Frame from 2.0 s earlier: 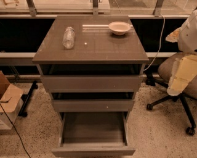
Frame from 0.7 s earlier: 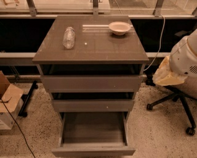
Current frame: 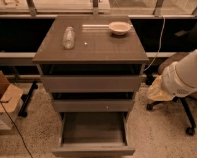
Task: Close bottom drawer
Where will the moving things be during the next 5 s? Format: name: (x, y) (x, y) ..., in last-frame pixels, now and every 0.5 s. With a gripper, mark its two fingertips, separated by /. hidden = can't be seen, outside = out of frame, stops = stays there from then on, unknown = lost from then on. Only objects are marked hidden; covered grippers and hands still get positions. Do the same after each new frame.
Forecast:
robot gripper with yellow fingers: (147, 94)/(148, 97) (146, 97)/(146, 100) (142, 101)/(143, 104) (140, 107)/(141, 110) (138, 111)/(139, 115) (137, 115)/(137, 119) (135, 118)/(136, 123) (134, 123)/(134, 128) (132, 128)/(132, 132) (130, 133)/(130, 137) (127, 141)/(128, 144)

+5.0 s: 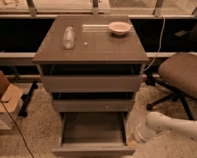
gray bottom drawer: (94, 133) (94, 133) (94, 133) (94, 133) (94, 133) (94, 133) (94, 131) (94, 128) (94, 124) (94, 123) (94, 121)
robot gripper with yellow fingers: (127, 141)/(128, 144) (125, 142)/(126, 145) (124, 146)/(125, 149) (124, 151)/(125, 153) (123, 154)/(124, 157) (122, 156)/(123, 157) (121, 156)/(122, 157) (117, 152)/(118, 154) (113, 146)/(114, 148) (109, 142)/(110, 144) (108, 138)/(109, 140)

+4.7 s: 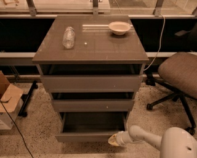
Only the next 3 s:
gray bottom drawer: (94, 123) (94, 120) (94, 117) (94, 115) (94, 114) (94, 112) (94, 110)
robot gripper with yellow fingers: (108, 141)/(109, 143) (107, 137)/(108, 139) (106, 134)/(107, 136) (104, 130)/(105, 132) (103, 127)/(103, 129) (102, 124)/(102, 130) (103, 119)/(102, 138)

